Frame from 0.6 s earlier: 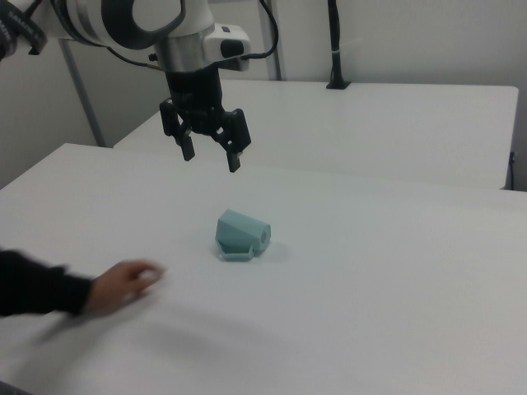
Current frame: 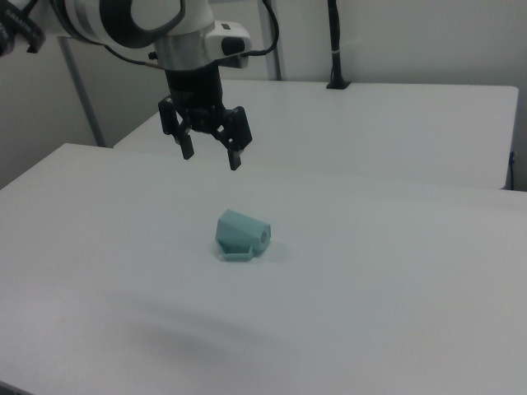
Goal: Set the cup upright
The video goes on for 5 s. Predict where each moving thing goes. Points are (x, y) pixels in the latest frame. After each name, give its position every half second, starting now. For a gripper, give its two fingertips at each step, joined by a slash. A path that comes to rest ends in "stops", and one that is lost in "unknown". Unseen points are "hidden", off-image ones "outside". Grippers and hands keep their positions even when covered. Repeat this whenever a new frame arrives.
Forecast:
teal mug: (242, 235) (242, 235) (242, 235) (242, 235) (242, 235) (242, 235) (242, 235) (242, 235) (242, 235) (242, 234) (234, 226)
gripper: (234, 164)/(192, 155) (237, 158)/(196, 149) (224, 166)/(192, 173) (218, 167)/(194, 179) (212, 175)/(199, 188) (203, 194)/(193, 212) (215, 205)/(206, 224) (231, 209)/(223, 229) (239, 213)/(231, 230) (247, 219)/(246, 222) (247, 219)/(245, 222)

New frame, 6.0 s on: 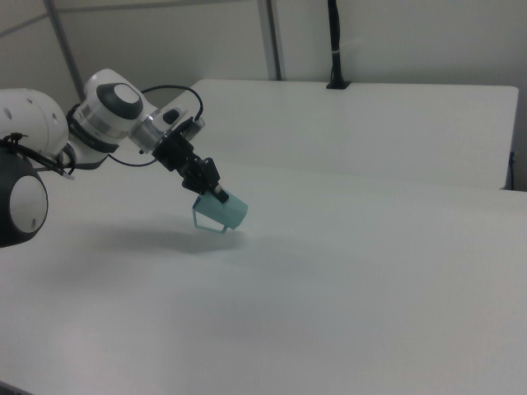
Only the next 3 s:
teal mug: (220, 211) (205, 214) (191, 218) (183, 226) (193, 243) (197, 242) (200, 241)
gripper: (225, 199)/(224, 199) (208, 195)/(207, 195) (196, 200)/(195, 200) (198, 232)/(197, 231) (207, 246)/(206, 245) (215, 253)/(202, 243) (219, 218)/(194, 200)

